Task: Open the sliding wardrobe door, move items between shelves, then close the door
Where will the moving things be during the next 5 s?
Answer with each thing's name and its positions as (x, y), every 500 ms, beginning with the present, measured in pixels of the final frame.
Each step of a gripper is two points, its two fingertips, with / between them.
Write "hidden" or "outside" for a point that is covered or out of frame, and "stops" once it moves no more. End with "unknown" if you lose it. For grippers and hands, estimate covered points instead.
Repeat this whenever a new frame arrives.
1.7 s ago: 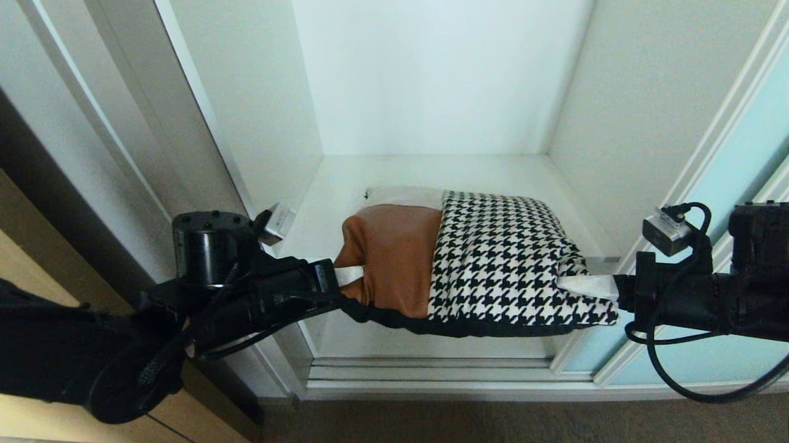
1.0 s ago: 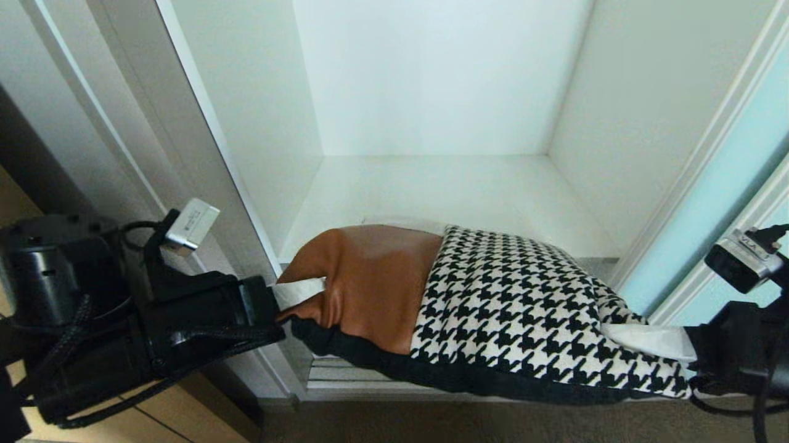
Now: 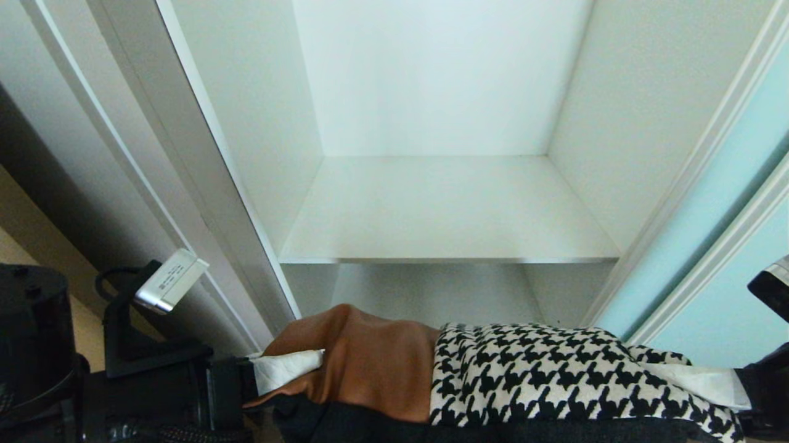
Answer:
brown and houndstooth patchwork cushion: (481, 388) (482, 387) (483, 386) (483, 384) (481, 382) (477, 376) (475, 366) (475, 365) (475, 364) (472, 360) (471, 356)
light blue sliding wardrobe door: (725, 302) (720, 269) (714, 234) (705, 193) (703, 183) (707, 188) (714, 201) (717, 200) (720, 197) (724, 193) (725, 192)
robot's left gripper: (313, 349)/(316, 350) (336, 346)/(339, 346) (343, 351)/(346, 351) (342, 348)/(346, 348) (340, 344)/(344, 344) (342, 345)/(346, 344) (353, 330)/(357, 330) (354, 334)/(358, 334) stops
robot's right gripper: (640, 356)/(640, 357) (614, 362)/(614, 363) (598, 359)/(598, 360) (596, 359)/(596, 360) (588, 358)/(588, 359) (577, 351)/(577, 352) (567, 339)/(567, 340) (563, 339)/(564, 340) (562, 338)/(563, 339) stops

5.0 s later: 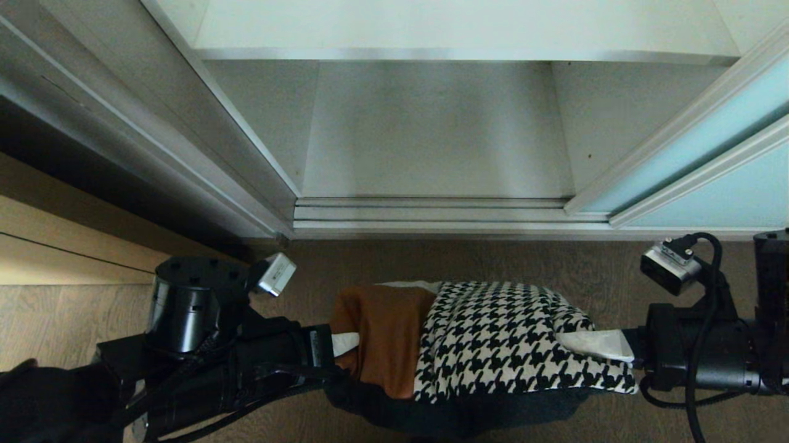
brown and houndstooth patchwork cushion: (471, 356) (469, 361) (466, 349) (462, 318) (446, 282) (446, 248) (457, 211) (446, 241) (438, 260) (447, 202) (448, 207)
light blue sliding wardrobe door: (725, 192) (727, 199) (730, 228) stops
robot's left gripper: (355, 337)/(358, 337) (353, 345)/(356, 345) (350, 344)/(354, 344) (364, 303)/(368, 303) (370, 268)/(373, 267) (365, 221)/(368, 220) (358, 194)/(361, 192) (369, 252)/(371, 251) (361, 259)/(364, 258) (353, 177)/(356, 175) (346, 162)/(349, 161)
robot's right gripper: (560, 333)/(561, 334) (559, 332)/(560, 333) (559, 331)/(559, 332) (542, 296)/(543, 297) (515, 245)/(516, 246) (520, 207)/(521, 209) (548, 191)/(548, 192) (506, 254)/(507, 254) (503, 260)/(504, 261) (526, 186)/(527, 188) (548, 176)/(549, 177)

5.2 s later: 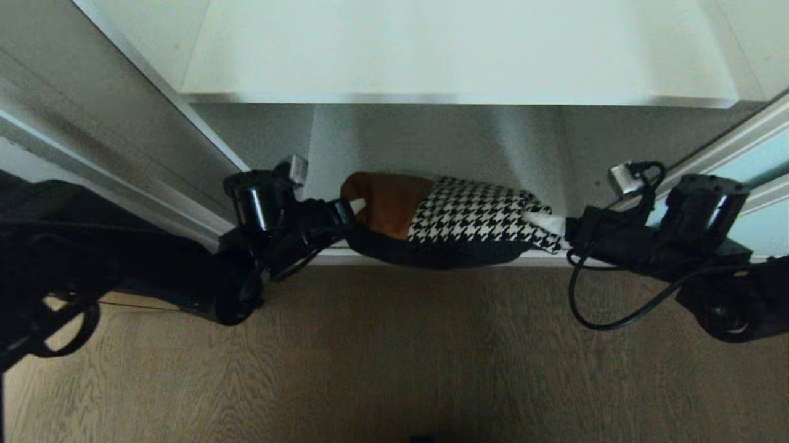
brown and houndstooth patchwork cushion: (446, 221) (444, 216) (433, 220) (425, 199) (425, 186) (426, 181) stops
robot's left gripper: (359, 201)/(362, 200) (369, 248)/(372, 247) (372, 270)/(374, 268) (366, 247)/(368, 245) (369, 233)/(371, 231) (359, 216)/(362, 215) (353, 214)/(355, 213) (341, 223)/(356, 217) (330, 238)/(356, 225) (360, 271)/(367, 266) (388, 291)/(389, 290)
robot's right gripper: (531, 210)/(531, 211) (509, 253)/(509, 254) (506, 253)/(507, 254) (506, 232)/(507, 233) (503, 223)/(504, 224) (505, 216)/(506, 216) (506, 220)/(507, 220) (507, 217)/(508, 218) (504, 219)/(505, 220) (501, 223)/(502, 223) (499, 224)/(500, 224)

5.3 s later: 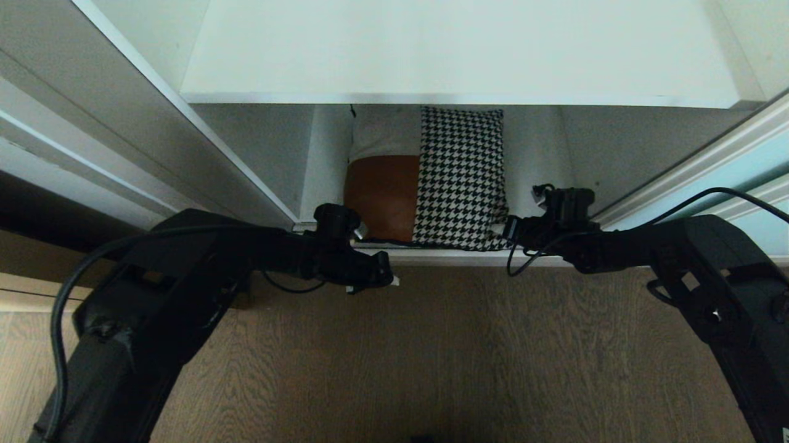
brown and houndstooth patchwork cushion: (425, 176) (424, 174) (427, 166) (428, 167) (428, 167) (427, 165) (425, 165) (425, 165) (435, 154) stops
robot's left gripper: (395, 281)/(396, 281) (383, 246)/(383, 246) (379, 215)/(379, 215) (378, 225)/(379, 225) (381, 232)/(382, 232) (379, 218)/(379, 218) (377, 213)/(378, 213) (372, 210)/(373, 210) (372, 210)/(373, 210) (373, 211)/(374, 211) (367, 186)/(368, 186)
robot's right gripper: (498, 224)/(499, 224) (499, 217)/(500, 218) (500, 209)/(501, 210) (499, 196)/(515, 205) (508, 187)/(528, 199) (475, 244)/(475, 245) (454, 282)/(454, 282) (450, 266)/(451, 266) (490, 208)/(491, 208) (490, 205)/(491, 205) (469, 237)/(470, 237)

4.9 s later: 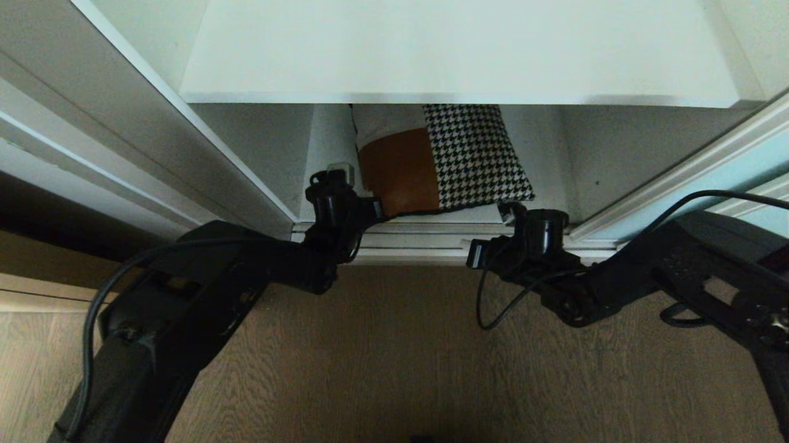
robot's left gripper: (368, 192)/(369, 192) (345, 174)/(346, 174) (251, 175)/(252, 175) (68, 253)/(70, 252) outside outside outside stops
robot's right gripper: (467, 239)/(468, 239) (504, 248)/(504, 248) (598, 279)/(599, 279) (786, 342)/(788, 343) outside outside outside outside outside outside outside

